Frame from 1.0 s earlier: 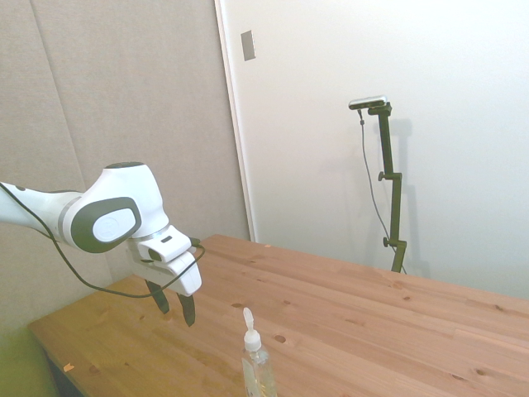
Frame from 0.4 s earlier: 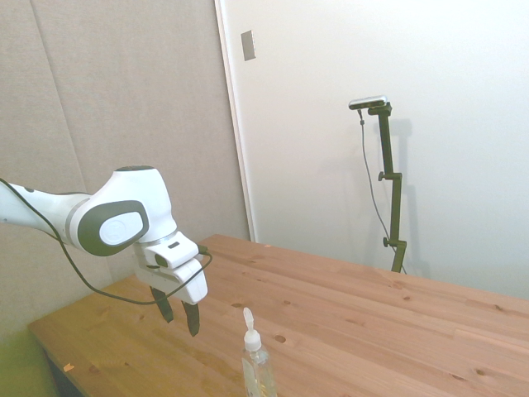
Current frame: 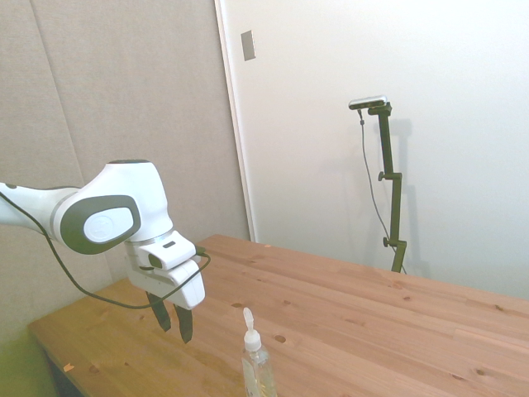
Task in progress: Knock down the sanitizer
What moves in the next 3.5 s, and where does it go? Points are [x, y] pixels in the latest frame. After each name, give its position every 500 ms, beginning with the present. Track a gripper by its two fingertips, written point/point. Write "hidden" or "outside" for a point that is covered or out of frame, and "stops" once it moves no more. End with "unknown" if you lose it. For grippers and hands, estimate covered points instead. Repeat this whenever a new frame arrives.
clear sanitizer pump bottle: [259, 366] [259, 366] [259, 366] [265, 365] [288, 361] [298, 363] stops
robot gripper: [166, 331]/[186, 342] [186, 355]/[196, 363] [205, 376]/[210, 381] [243, 371]/[248, 376] [267, 345]/[272, 351] [287, 332]/[293, 339] [276, 331]/[286, 342] [264, 330]/[279, 345]

